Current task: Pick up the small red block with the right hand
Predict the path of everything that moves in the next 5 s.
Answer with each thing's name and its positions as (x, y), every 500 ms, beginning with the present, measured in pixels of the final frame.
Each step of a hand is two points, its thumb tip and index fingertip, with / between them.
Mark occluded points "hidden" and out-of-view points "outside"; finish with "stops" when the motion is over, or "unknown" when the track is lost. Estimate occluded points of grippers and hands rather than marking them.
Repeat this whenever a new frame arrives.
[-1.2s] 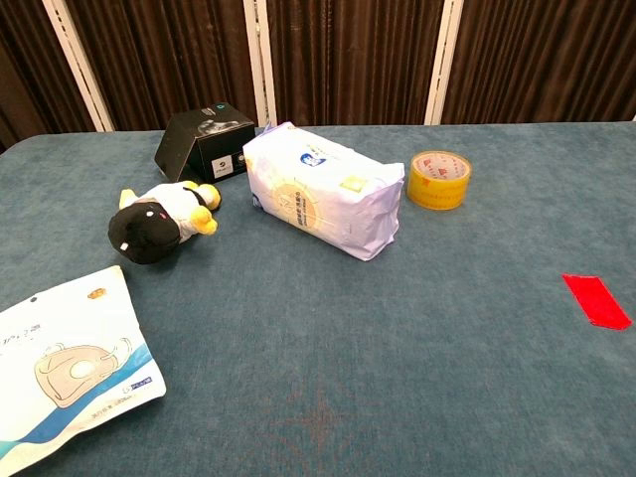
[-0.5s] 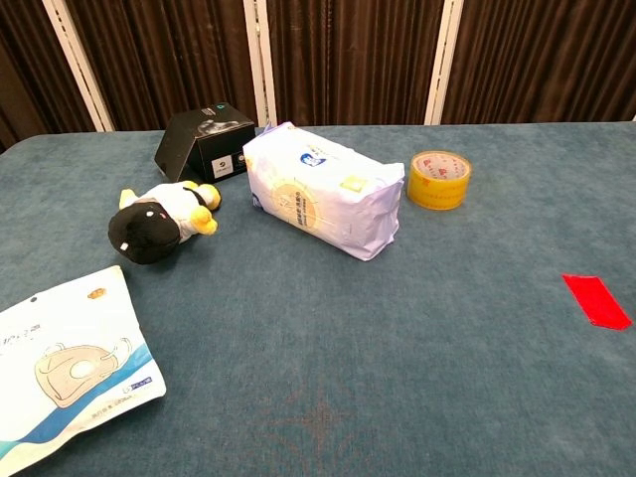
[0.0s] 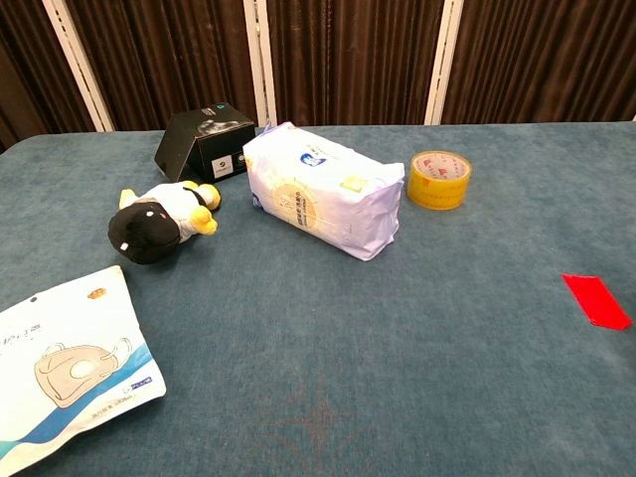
flat red tape strip: (596, 301) (596, 301) (596, 301) (596, 301) (595, 299) (594, 297) (594, 297) (593, 296) (588, 288) (588, 253) (601, 183)
right robot hand: outside (613, 339)/(627, 311) (599, 336)/(607, 307) (594, 335)/(600, 306) (597, 326)/(603, 304) (595, 318)/(604, 305) (593, 315)/(614, 317) (588, 312)/(615, 322) (585, 293)/(616, 303) (585, 251)/(618, 260) (596, 181)/(626, 187)

